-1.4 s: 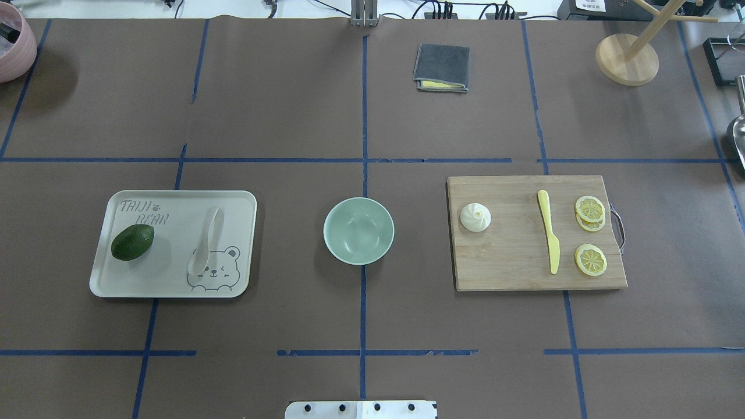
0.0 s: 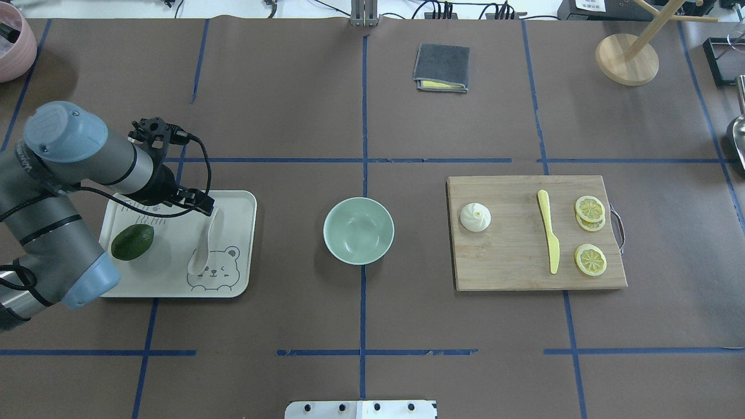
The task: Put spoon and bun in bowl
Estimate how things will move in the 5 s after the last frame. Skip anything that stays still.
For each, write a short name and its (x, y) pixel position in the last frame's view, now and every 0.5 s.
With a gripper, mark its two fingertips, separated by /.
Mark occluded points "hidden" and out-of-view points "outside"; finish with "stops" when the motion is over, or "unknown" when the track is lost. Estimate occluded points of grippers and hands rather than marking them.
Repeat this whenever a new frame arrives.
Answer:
white soup spoon: (205, 242) (205, 242) (205, 242) (204, 242) (209, 238) (269, 227) (342, 225) (358, 221) stops
robot's left gripper: (176, 203)/(212, 212) (182, 208)/(217, 217) (195, 216)/(225, 224) (201, 223)/(218, 228) (211, 224)/(218, 226) (267, 207)/(274, 208) (345, 203)/(352, 203) (358, 198)/(365, 198) (347, 190)/(367, 190) (294, 175)/(325, 180) (258, 167)/(288, 175)
robot's right gripper: outside outside outside outside outside outside (744, 190)/outside (733, 192)/outside (716, 193)/outside (662, 185)/(697, 179) (540, 204)/(580, 202)

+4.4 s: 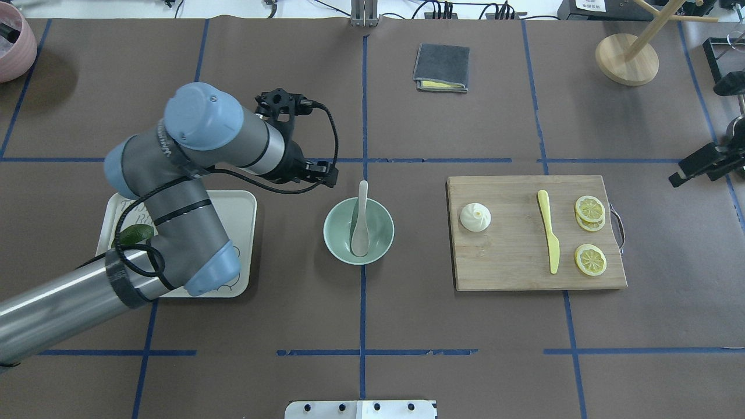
white steamed bun: (475, 216) (475, 216) (475, 216) (475, 216) (475, 216) (475, 216) (475, 216) (461, 210) (437, 200) (371, 219) (356, 247)
robot's left gripper: (304, 178)/(335, 182) (259, 167)/(289, 175) (257, 166)/(287, 174) (257, 165)/(287, 173) (255, 165)/(286, 173) (255, 165)/(285, 173) (254, 164)/(284, 173) (254, 163)/(284, 171) (228, 160)/(259, 168) (189, 151)/(218, 158) (181, 151)/(209, 158)
robot's right gripper: (675, 186)/(709, 180) (556, 201)/(595, 199) (482, 211)/(523, 213) (464, 217)/(505, 220) (458, 223)/(499, 225) (459, 226)/(494, 227) (467, 227)/(487, 228) (468, 220)/(485, 221) (434, 207)/(452, 210) (358, 230)/(380, 235) (344, 240)/(373, 246)

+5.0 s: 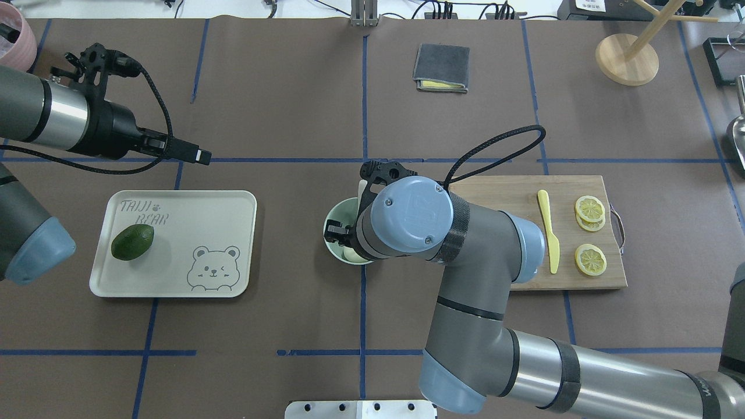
robot's left gripper: (181, 151)/(209, 158) (153, 156)/(180, 167) (5, 128)/(33, 150) outside outside outside outside outside outside outside outside
robot's right gripper: (344, 240)/(373, 246) (379, 219)/(424, 231) (532, 196)/(578, 200) (727, 175)/outside outside outside outside outside outside outside outside

